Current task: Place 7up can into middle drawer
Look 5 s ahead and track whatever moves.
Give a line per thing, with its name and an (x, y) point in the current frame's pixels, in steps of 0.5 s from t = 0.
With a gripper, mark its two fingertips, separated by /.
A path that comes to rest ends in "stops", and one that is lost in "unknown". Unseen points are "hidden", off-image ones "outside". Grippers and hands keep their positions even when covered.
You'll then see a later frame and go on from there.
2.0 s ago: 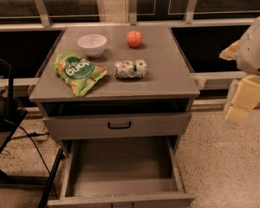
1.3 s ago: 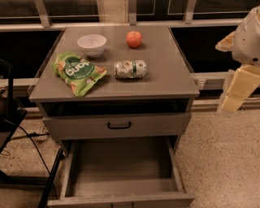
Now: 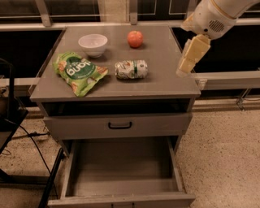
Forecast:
robot gripper with yellow fingers: (182, 26)/(181, 75) (174, 31)/(173, 74) (167, 35)/(165, 74) (161, 39)/(158, 75) (156, 45)/(152, 78) (150, 46)/(147, 80) (143, 48)/(141, 82) (140, 50)/(138, 84) (135, 53)/(134, 86) (133, 58)/(131, 82) (131, 61)/(130, 79)

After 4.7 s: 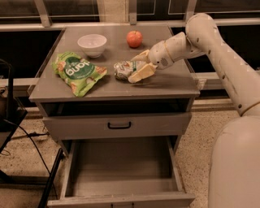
white and green 7up can: (130, 70) (130, 70) (130, 70) (130, 70) (130, 67) (137, 75) (144, 83) (143, 88) (143, 93) (140, 108) (137, 122)
robot gripper with yellow fingers: (131, 61)/(130, 80) (132, 61)/(130, 78) (132, 61)/(130, 78) (132, 61)/(130, 77) (132, 58)/(131, 76) (139, 65)/(138, 85) (146, 71)/(145, 95) (146, 76)/(144, 99) (146, 81)/(145, 104) (143, 96)/(141, 119) (141, 110)/(137, 133)

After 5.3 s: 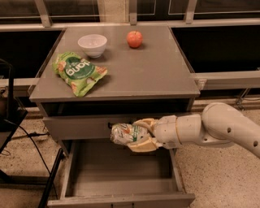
white and green 7up can: (130, 135) (130, 140) (129, 149) (124, 155) (119, 163) (118, 164) (115, 165) (115, 166) (114, 167) (113, 168) (112, 169)
robot gripper with yellow fingers: (132, 124)/(128, 146) (133, 129)/(129, 151) (131, 139)/(127, 160) (126, 145)/(123, 166) (121, 154)/(118, 173) (119, 154)/(117, 173) (117, 156)/(115, 175) (116, 158)/(114, 175) (115, 159)/(113, 176) (114, 160)/(112, 177) (114, 161)/(111, 177)

